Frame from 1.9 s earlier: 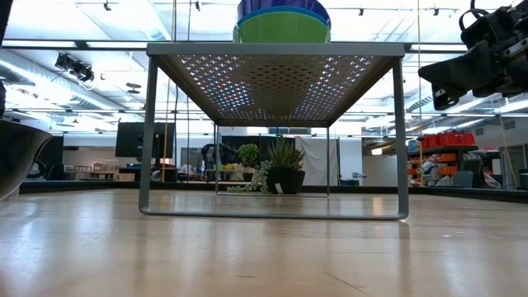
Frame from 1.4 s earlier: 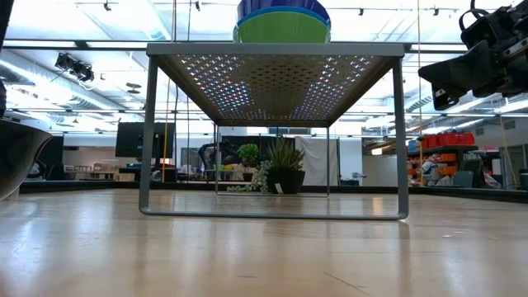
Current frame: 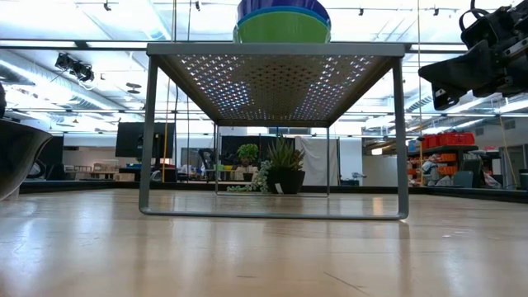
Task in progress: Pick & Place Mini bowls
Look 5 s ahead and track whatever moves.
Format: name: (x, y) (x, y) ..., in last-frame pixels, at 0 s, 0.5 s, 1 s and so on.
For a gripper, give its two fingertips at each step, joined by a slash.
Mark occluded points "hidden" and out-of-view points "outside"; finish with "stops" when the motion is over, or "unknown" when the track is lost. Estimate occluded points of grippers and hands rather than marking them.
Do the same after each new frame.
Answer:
robot's left gripper: outside outside outside (243, 9)/(243, 9) (236, 14)/(236, 14) outside outside outside outside (277, 3)/(277, 3) outside

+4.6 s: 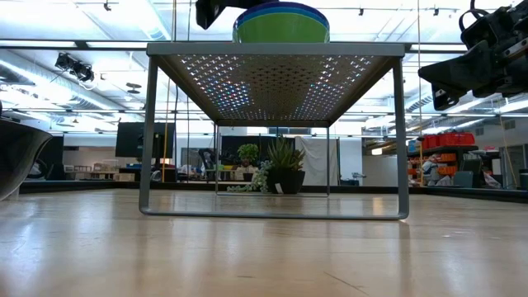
robot's left gripper: (277, 3)/(277, 3) outside outside outside outside outside outside outside outside outside (6, 142)/outside

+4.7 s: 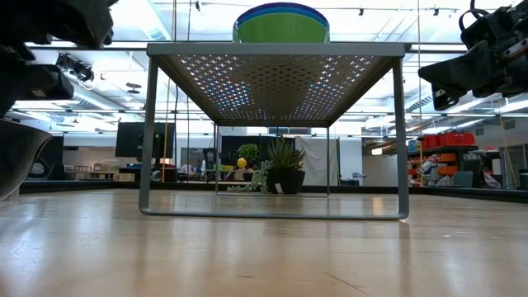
dark gray bowl: (12, 158) (12, 158) (12, 158) (12, 158) (11, 158) (8, 158) (2, 99) hidden hidden hidden hidden
robot's left gripper: outside (6, 146)/outside outside outside outside outside outside outside outside outside outside

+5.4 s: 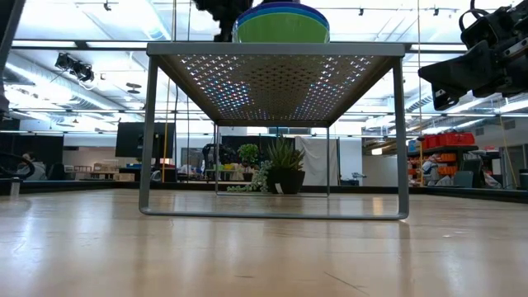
dark gray bowl: (276, 8) (264, 20) (260, 23) (262, 23) (262, 23) (262, 23) (262, 23) (262, 23) (262, 23) hidden hidden
robot's left gripper: (260, 29)/(260, 28) (266, 59)/(267, 58) (254, 65)/(255, 64) (258, 72)/(259, 71) (260, 74)/(261, 72) (260, 76)/(262, 73) (261, 77)/(262, 74) (259, 78)/(263, 72) (260, 77)/(266, 68) (257, 81)/(265, 67) (251, 63)/(256, 50)

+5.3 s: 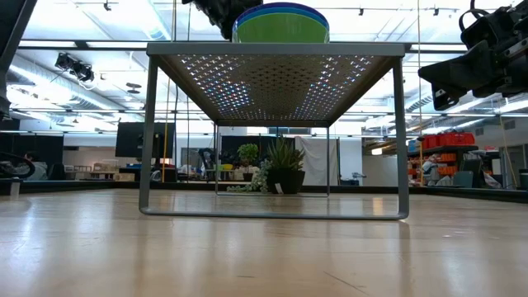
robot's left gripper: (263, 53)/(263, 47) (273, 44)/(273, 44) (272, 66)/(272, 66) (271, 75)/(271, 75) (290, 46)/(289, 46) (307, 25)/(307, 25) (312, 39)/(312, 39) (316, 46)/(316, 46) (315, 51)/(315, 51) (315, 53)/(315, 53) (314, 21)/(314, 21)

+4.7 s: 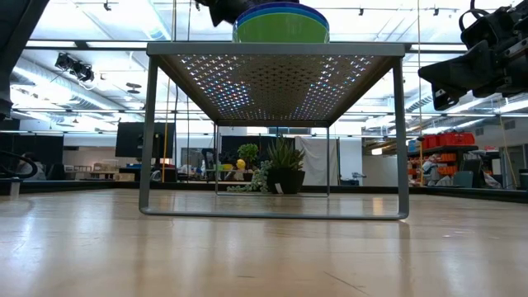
robot's left gripper: (315, 45)/(315, 45) (309, 4)/(309, 4) outside outside outside (165, 13)/(165, 13) (139, 31)/(139, 31) (131, 30)/(131, 30) (130, 30)/(130, 30) (128, 24)/(128, 24) (128, 55)/(128, 55)

